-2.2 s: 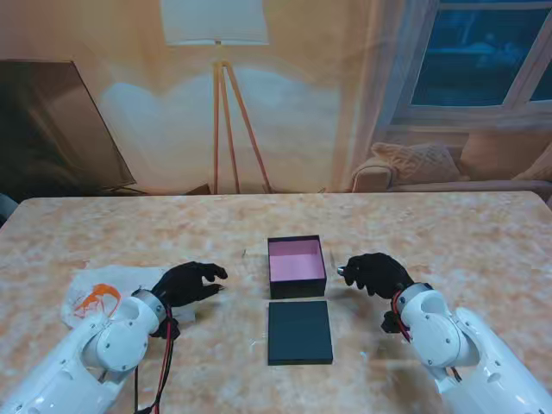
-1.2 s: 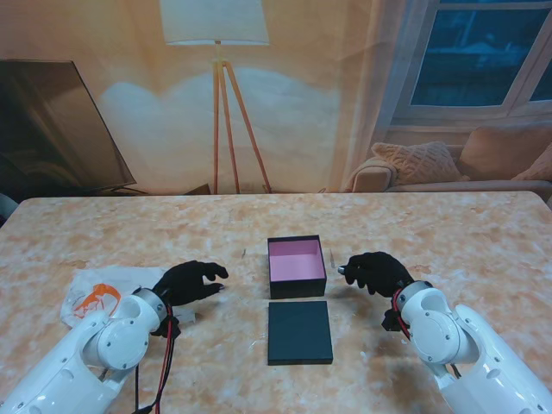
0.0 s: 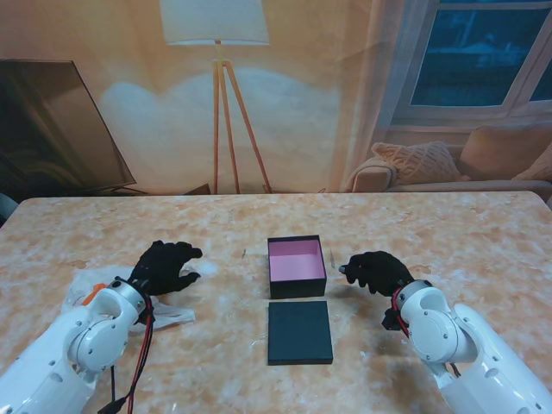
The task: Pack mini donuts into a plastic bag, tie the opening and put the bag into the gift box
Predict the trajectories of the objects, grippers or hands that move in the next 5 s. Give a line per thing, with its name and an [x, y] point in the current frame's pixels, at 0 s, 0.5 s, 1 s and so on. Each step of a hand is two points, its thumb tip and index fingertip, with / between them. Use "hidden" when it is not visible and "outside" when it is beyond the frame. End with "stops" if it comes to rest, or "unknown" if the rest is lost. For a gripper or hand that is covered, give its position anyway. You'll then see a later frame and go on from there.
left hand: [199, 275]/[202, 254] [190, 282]/[192, 257] [187, 283]/[186, 264] [192, 286]/[188, 269] [198, 288]/[192, 272] [197, 287]/[194, 273] [193, 283]/[192, 271] [189, 279]/[192, 268] stops

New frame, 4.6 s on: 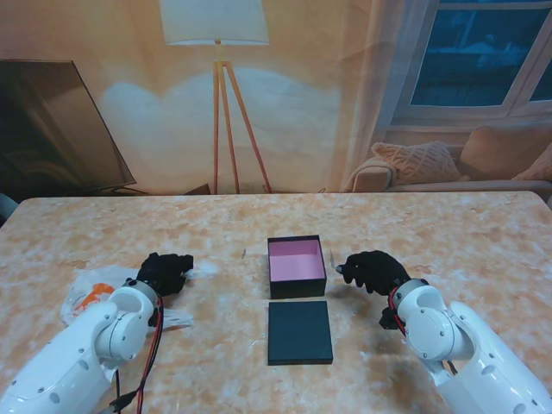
white plastic bag with orange logo: [124, 298] [124, 298] [124, 300] [123, 301] [122, 302] [127, 305] [133, 309] [148, 311] [176, 311] [205, 310] [239, 301]
left hand: [185, 279]/[191, 268] [185, 281]/[192, 270] [184, 283]/[190, 273] [183, 287]/[188, 274] [184, 291]/[188, 275] [190, 291]/[192, 274] [198, 291]/[196, 273] [210, 286]/[205, 269] [227, 274]/[220, 259] [245, 262]/[236, 248] [266, 247]/[255, 234]

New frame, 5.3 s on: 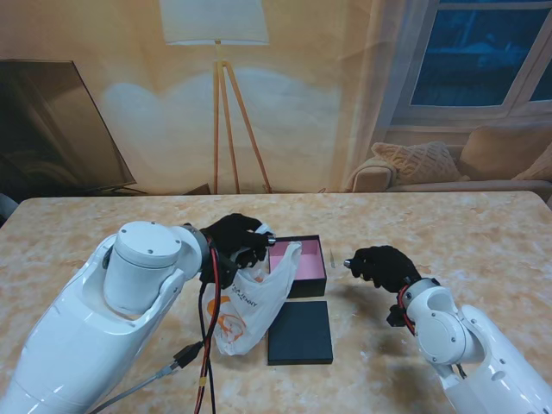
white plastic bag with orange logo: [249, 296] [271, 286] [274, 281] [278, 280] [286, 277] [294, 270] [301, 267] [301, 267] [300, 267] [296, 264] [290, 255]
left hand: [274, 240]/[261, 228] [292, 221]/[277, 210] [294, 219]/[279, 208] [297, 218]/[281, 207] [297, 220]/[281, 208] [299, 214]/[282, 202] [299, 222]/[285, 204] [299, 229]/[288, 207] [298, 236]/[292, 210] [304, 239]/[299, 210] [304, 234]/[301, 204]
right hand: [345, 263]/[355, 275] [338, 261]/[342, 254] [337, 269]/[334, 244] [329, 267]/[324, 246] [333, 252]/[329, 239] [344, 233]/[340, 220] [351, 220]/[347, 207] [352, 219]/[349, 206] [353, 219]/[349, 207] [351, 224]/[348, 212] [349, 228]/[346, 215]

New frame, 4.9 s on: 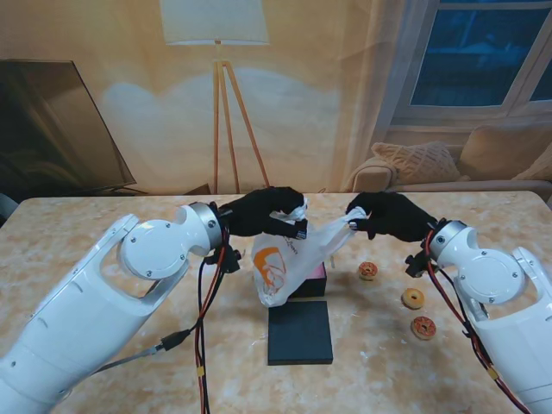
white plastic bag with orange logo: [291, 254] [287, 264] [267, 276] [276, 280] [277, 288] [274, 286] [276, 286] [277, 286] [278, 286] [278, 287] [281, 291]
left hand: [305, 235]/[303, 203] [300, 230]/[294, 210] [305, 231]/[298, 212] [306, 232]/[299, 214] [306, 234]/[299, 217] [303, 232]/[296, 215] [305, 232]/[297, 216] [307, 233]/[299, 216] [309, 232]/[299, 215] [308, 232]/[296, 215] [307, 236]/[295, 220]
right hand: [349, 225]/[347, 213] [348, 242]/[342, 226] [353, 245]/[336, 219] [323, 243]/[317, 236] [311, 246]/[305, 238] [303, 254]/[295, 245] [305, 254]/[298, 245] [306, 255]/[301, 246] [309, 252]/[305, 243] [305, 249]/[305, 241] [302, 261]/[299, 253]

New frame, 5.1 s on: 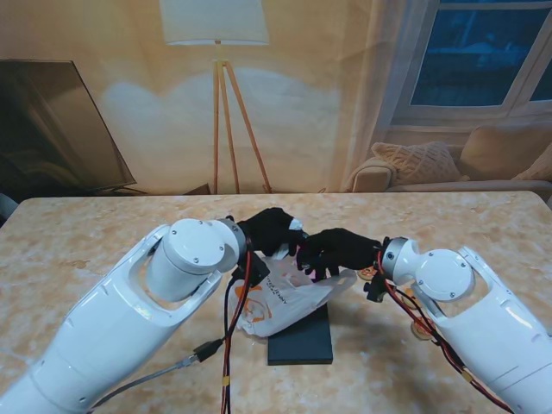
white plastic bag with orange logo: [281, 292] [279, 294] [282, 293] [282, 291] [277, 291] [275, 299] [272, 306] [276, 305] [286, 303] [291, 304] [292, 304]
left hand: [307, 236]/[295, 221] [307, 238]/[294, 221] [313, 236]/[300, 219] [322, 236]/[309, 219] [328, 240]/[315, 223] [331, 241]/[318, 224] [330, 242]/[318, 225] [330, 242]/[318, 225] [328, 241]/[315, 224] [321, 241]/[308, 224] [321, 244]/[308, 225]
right hand: [302, 264]/[298, 256] [300, 266]/[294, 258] [299, 269]/[292, 264] [301, 272]/[292, 267] [305, 276]/[295, 265] [307, 289]/[294, 271] [313, 292]/[296, 272] [312, 290]/[297, 271] [312, 285]/[302, 270] [316, 281]/[310, 272] [351, 245]/[348, 237]

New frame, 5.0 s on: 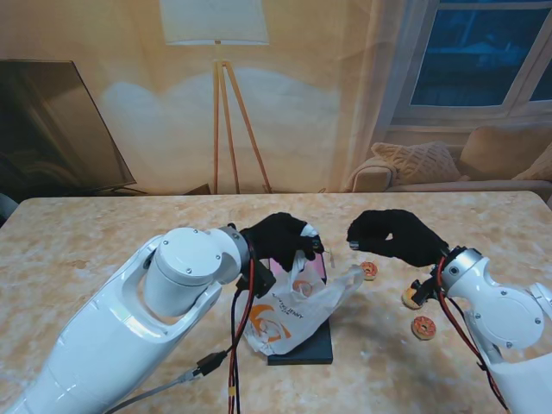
white plastic bag with orange logo: [292, 304] [292, 305] [292, 306] [293, 307] [294, 307] [306, 303] [321, 297] [319, 297] [316, 296] stops
left hand: [321, 244]/[308, 225] [321, 246]/[308, 227] [321, 249]/[308, 229] [321, 249]/[308, 230] [322, 249]/[309, 230] [332, 243]/[318, 223] [342, 235]/[326, 216] [338, 235]/[323, 216] [335, 236]/[320, 217] stops
right hand: [351, 245]/[348, 237] [370, 241]/[370, 233] [369, 260]/[366, 247] [368, 268]/[363, 249] [368, 272]/[362, 249] [367, 270]/[361, 248] [367, 270]/[361, 248] [366, 270]/[359, 253] [364, 271]/[357, 256] [362, 274]/[355, 258] [360, 277]/[352, 260]

